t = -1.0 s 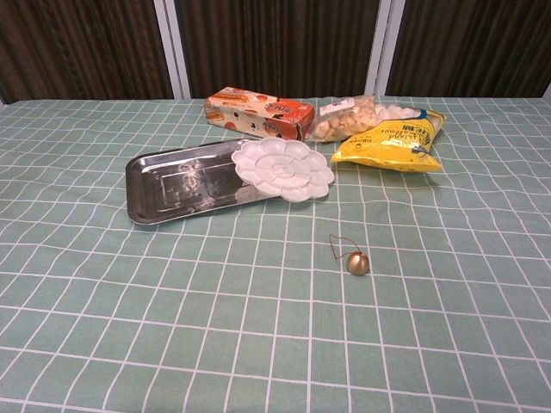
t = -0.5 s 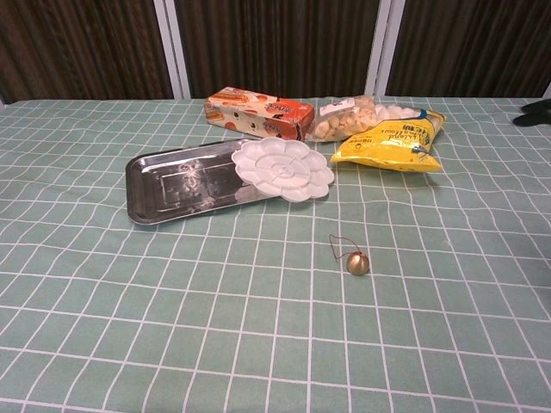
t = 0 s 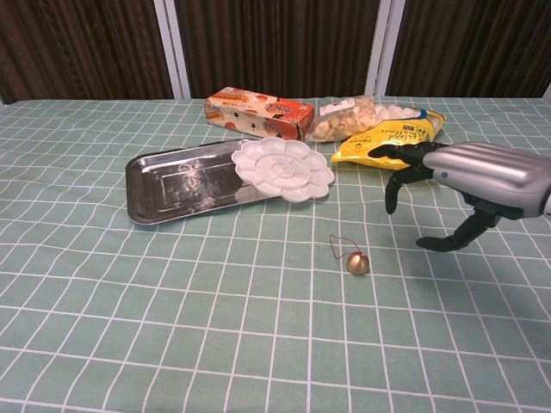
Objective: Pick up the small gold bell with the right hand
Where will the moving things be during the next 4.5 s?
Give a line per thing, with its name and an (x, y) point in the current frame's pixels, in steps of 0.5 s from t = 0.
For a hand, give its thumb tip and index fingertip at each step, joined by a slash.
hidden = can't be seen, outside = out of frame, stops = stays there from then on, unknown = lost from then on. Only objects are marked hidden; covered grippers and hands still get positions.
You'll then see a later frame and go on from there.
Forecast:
small gold bell with red string: (357, 262) (357, 262) (357, 262) (360, 263) (360, 250) (363, 221) (358, 219) (346, 235) (342, 250) (344, 257)
five-fingered robot hand: (418, 243)/(390, 213) (376, 257)/(363, 241) (362, 256)/(356, 248) (362, 257)/(361, 252) (364, 243)/(362, 239) (365, 214)/(365, 209) (359, 211)/(358, 206) (350, 227)/(349, 223) (346, 242)/(345, 237) (349, 245)/(337, 240)

